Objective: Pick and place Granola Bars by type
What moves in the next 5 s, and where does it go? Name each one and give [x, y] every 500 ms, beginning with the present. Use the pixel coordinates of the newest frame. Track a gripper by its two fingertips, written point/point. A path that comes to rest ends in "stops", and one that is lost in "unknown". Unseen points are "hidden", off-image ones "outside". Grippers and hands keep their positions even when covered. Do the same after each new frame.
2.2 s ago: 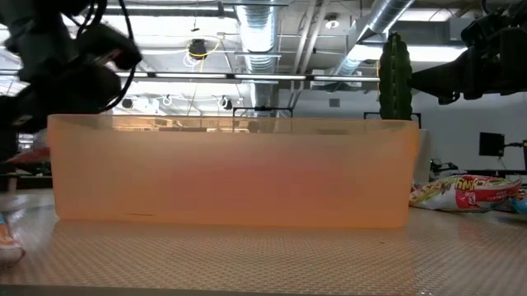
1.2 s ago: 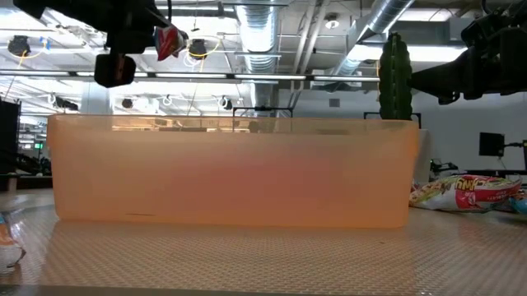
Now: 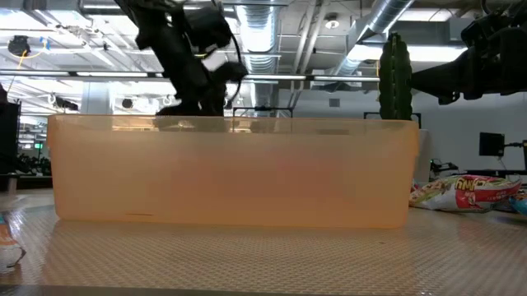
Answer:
robot's left gripper: [221, 139]/[225, 137] [202, 162]/[207, 161] [193, 165]/[203, 162] [202, 151]/[214, 146] [207, 86]/[213, 76] [105, 15]/outside outside outside outside outside outside

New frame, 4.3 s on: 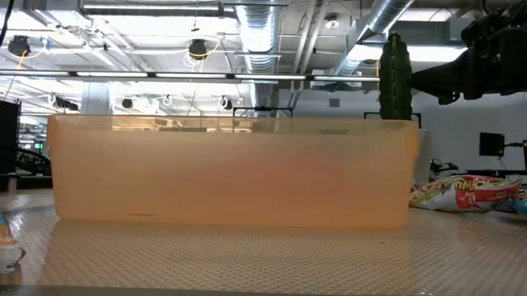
blue and red granola bar: hidden hidden hidden hidden hidden hidden hidden hidden hidden [36, 106] [118, 68]
robot's left gripper: outside outside outside outside outside outside outside outside outside [7, 102]/[21, 96] [144, 50]/[151, 42]

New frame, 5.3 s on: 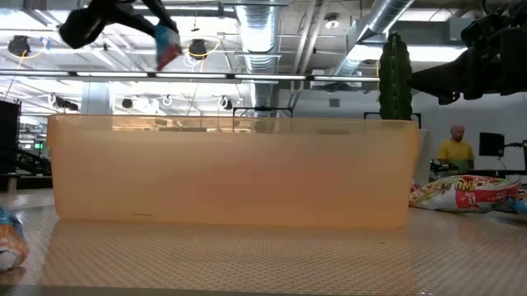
blue and red granola bar: [167, 45] [188, 72] [208, 99] hidden hidden hidden hidden hidden hidden hidden hidden
robot's left gripper: [172, 40]/[177, 34] [176, 34]/[181, 29] [201, 65]/[207, 60] [239, 116]/[245, 113] [229, 150]/[236, 149] [225, 154]/[231, 153] [222, 155]/[233, 152] [221, 155]/[235, 151] [244, 130]/[256, 125] [243, 52]/[243, 42] outside

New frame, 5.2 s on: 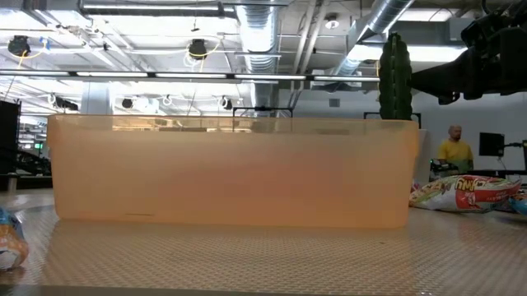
orange Chewy granola bar: [10, 241] [10, 241] [10, 241] [11, 238] [11, 239] [11, 239] [12, 221] [22, 175] [47, 95] [72, 15] [138, 37]
robot's left gripper: outside outside outside outside [19, 175]/outside [3, 204]/outside outside outside outside [51, 20]/[38, 12] [129, 42]/[129, 36]

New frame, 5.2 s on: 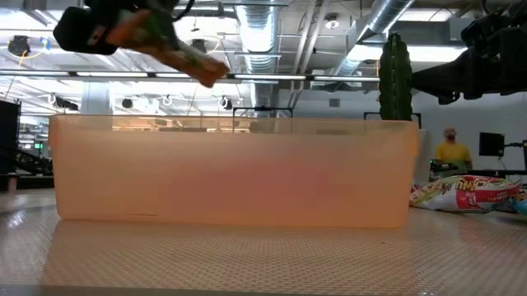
orange Chewy granola bar: [165, 46] [178, 79] [162, 138] [145, 180] [143, 191] stops
robot's left gripper: [169, 54]/[174, 48] [194, 81]/[200, 78] [168, 142]/[175, 140] [152, 149]/[161, 147] [154, 150]/[174, 145] [202, 68]/[210, 52] [158, 26]/[146, 14] [105, 47]/[89, 40] [116, 36]/[105, 29] [114, 43]/[101, 37] [114, 52]/[101, 45]

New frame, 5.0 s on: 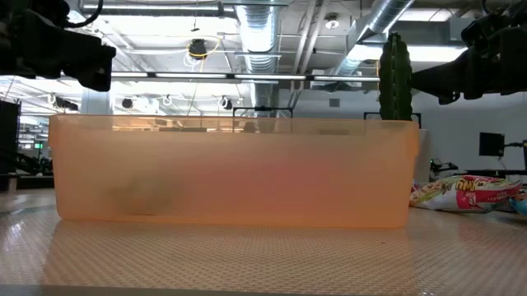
robot's left gripper: [114, 52]/[101, 45] [138, 69]/[135, 61] stops
robot's right gripper: [409, 82]/[405, 84] [409, 81]/[405, 84] [409, 82]/[405, 84] [409, 81]/[405, 84] [409, 79]/[405, 84] [413, 51]/[411, 63] [415, 87]/[420, 92] [396, 124]/[411, 128] [388, 163]/[408, 162] [383, 194]/[405, 192] [389, 198]/[403, 197]

